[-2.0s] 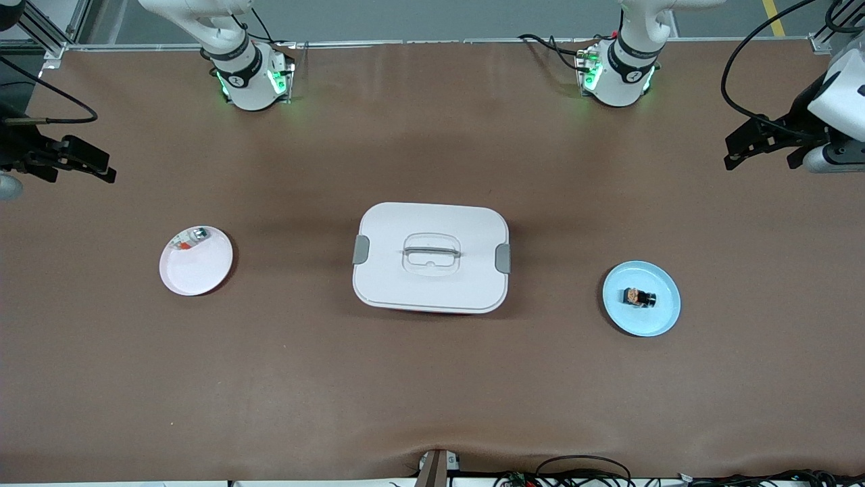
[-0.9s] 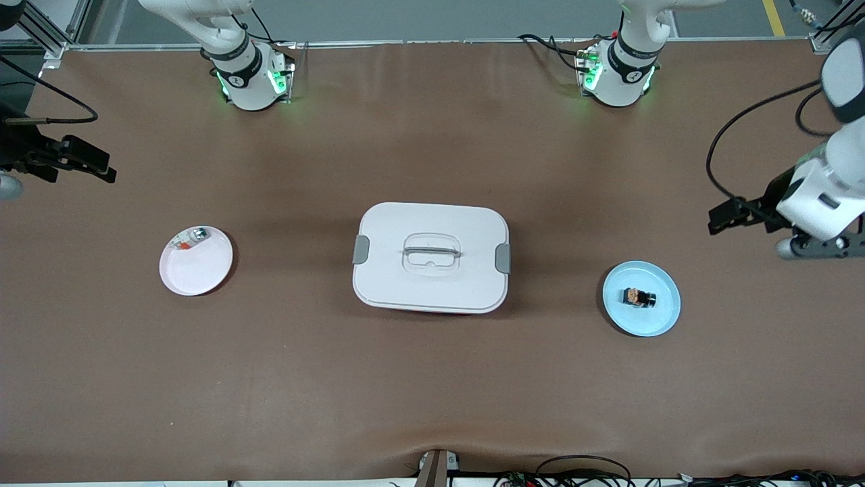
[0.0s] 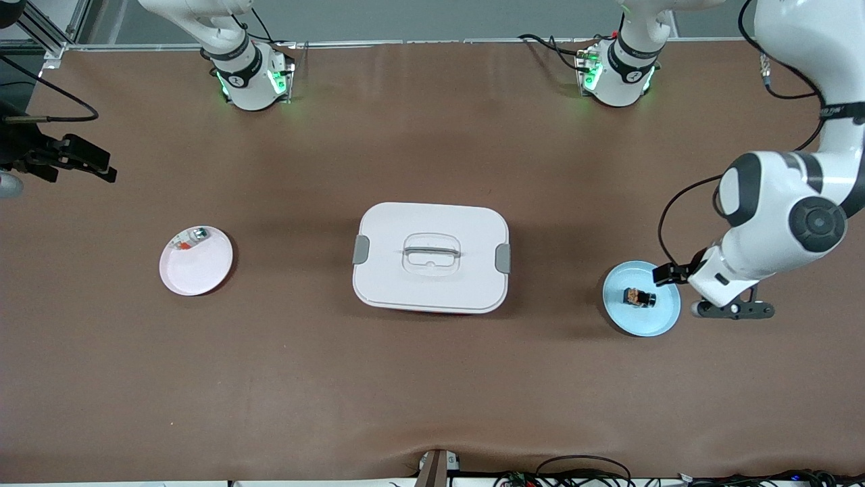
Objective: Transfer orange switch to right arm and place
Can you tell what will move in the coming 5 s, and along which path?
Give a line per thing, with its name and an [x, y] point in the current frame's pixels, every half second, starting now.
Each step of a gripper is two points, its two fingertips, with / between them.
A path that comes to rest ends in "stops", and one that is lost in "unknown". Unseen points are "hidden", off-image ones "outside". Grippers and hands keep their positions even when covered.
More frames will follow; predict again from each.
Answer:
orange and black switch: [639, 298] [639, 298] [639, 298] [639, 298] [639, 298] [640, 298] [642, 296] [627, 283] [587, 267] [538, 246] [505, 226]
robot's left gripper: [659, 283]/[701, 284] [638, 292]/[677, 295] [631, 289]/[669, 296] [624, 289]/[659, 297] [629, 293]/[656, 300] [630, 295]/[657, 303] [636, 293]/[664, 299] [620, 280]/[646, 282] [577, 266]/[602, 256] [520, 246]/[542, 226] [492, 230]/[510, 203]
robot's right gripper: [59, 177]/[114, 177] [79, 176]/[133, 175] [156, 155]/[209, 153] [247, 133]/[296, 132] [297, 141]/[340, 138] [332, 153]/[371, 150] [360, 158]/[395, 149] [370, 177]/[400, 170] [402, 164]/[432, 156] [447, 159]/[477, 151] [450, 170]/[478, 169]

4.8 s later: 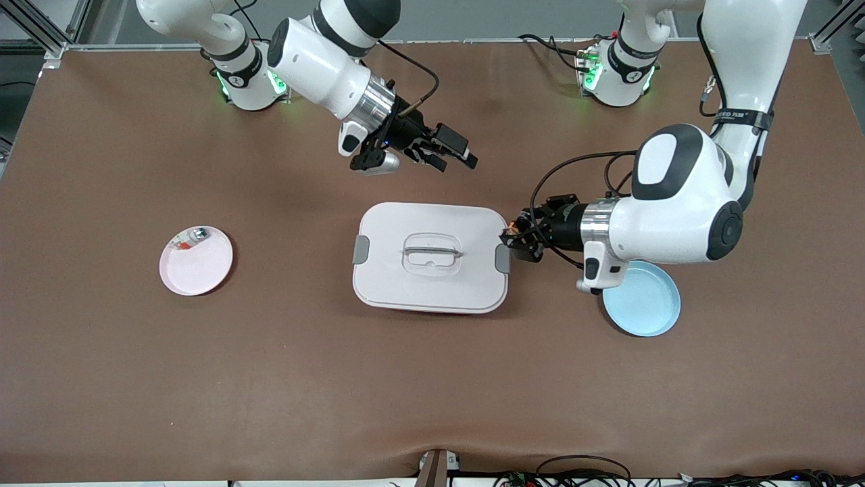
orange and black switch: [514, 231] [493, 219] [475, 208] [472, 205] [468, 202] [464, 198] [462, 198] [461, 198] [459, 196] [438, 190] [391, 177]
robot's left gripper: [503, 238]/[523, 214] [480, 221]/[496, 192] [468, 212]/[482, 181] [466, 211]/[480, 180] [460, 207]/[474, 176] [456, 205]/[471, 174] [456, 204]/[470, 173] [454, 203]/[468, 172] [453, 210]/[473, 168] [468, 225]/[486, 181] [513, 255]/[537, 217]
robot's right gripper: [446, 168]/[475, 165] [456, 175]/[484, 176] [463, 189]/[491, 191] [461, 197]/[489, 201] [470, 200]/[492, 204] [475, 201]/[487, 203] [474, 200]/[485, 202] [472, 199]/[483, 201] [470, 201]/[480, 203] [465, 190]/[476, 191] [431, 179]/[444, 179]

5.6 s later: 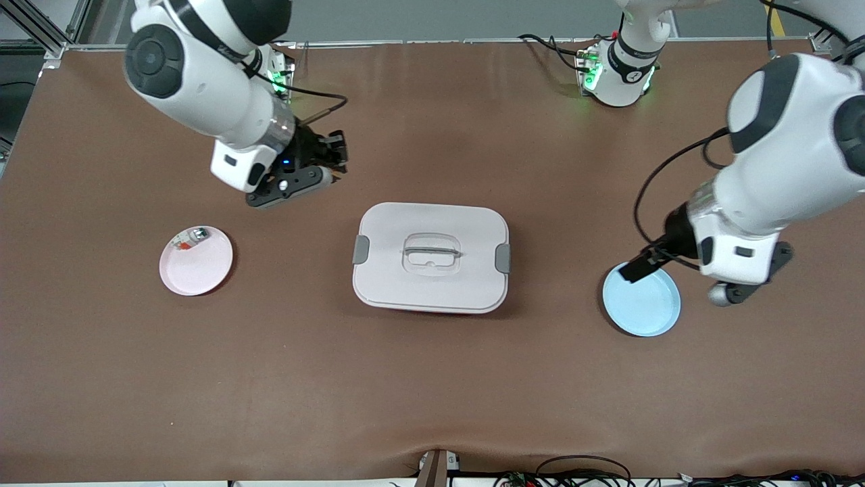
robot's left gripper: [625, 273]/[661, 246] [708, 253]/[754, 236] [743, 217]/[798, 207] [737, 178]/[796, 172] [736, 171]/[795, 166] [732, 173]/[789, 168] [727, 177]/[784, 172] [727, 177]/[784, 172] [727, 182]/[784, 177] [723, 183]/[780, 179] [720, 183]/[777, 179]
robot's right gripper: [327, 174]/[342, 168] [223, 194]/[237, 183] [156, 218]/[167, 203] [151, 250]/[158, 236] [163, 251]/[169, 237] [170, 252]/[174, 239] [181, 258]/[185, 245] [200, 265]/[204, 253] stops

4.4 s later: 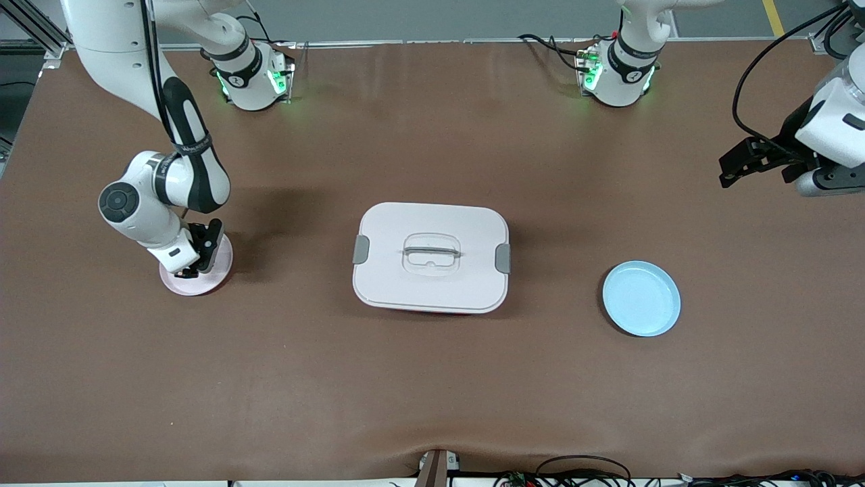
robot's right gripper: [203, 268]/[207, 256] [202, 268]/[206, 256] [198, 276]/[207, 247] [198, 278]/[208, 246] [196, 282]/[210, 249] [192, 267]/[219, 241] [181, 247]/[218, 239] [171, 236]/[209, 235] [146, 233]/[188, 231] [118, 223]/[165, 221] [81, 201]/[133, 198]

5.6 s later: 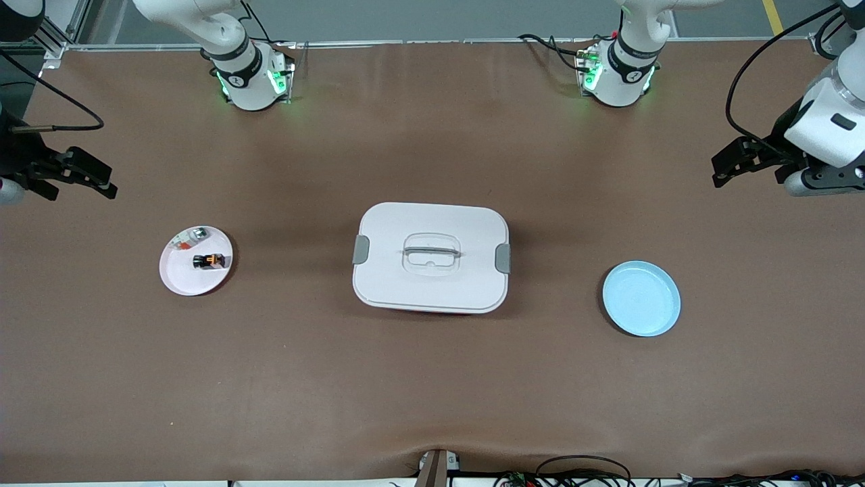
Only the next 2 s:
robot's right gripper: [59, 196]/[113, 195] [59, 195]/[113, 194] [58, 195]/[113, 194] [56, 189]/[110, 188] [50, 172]/[105, 172]

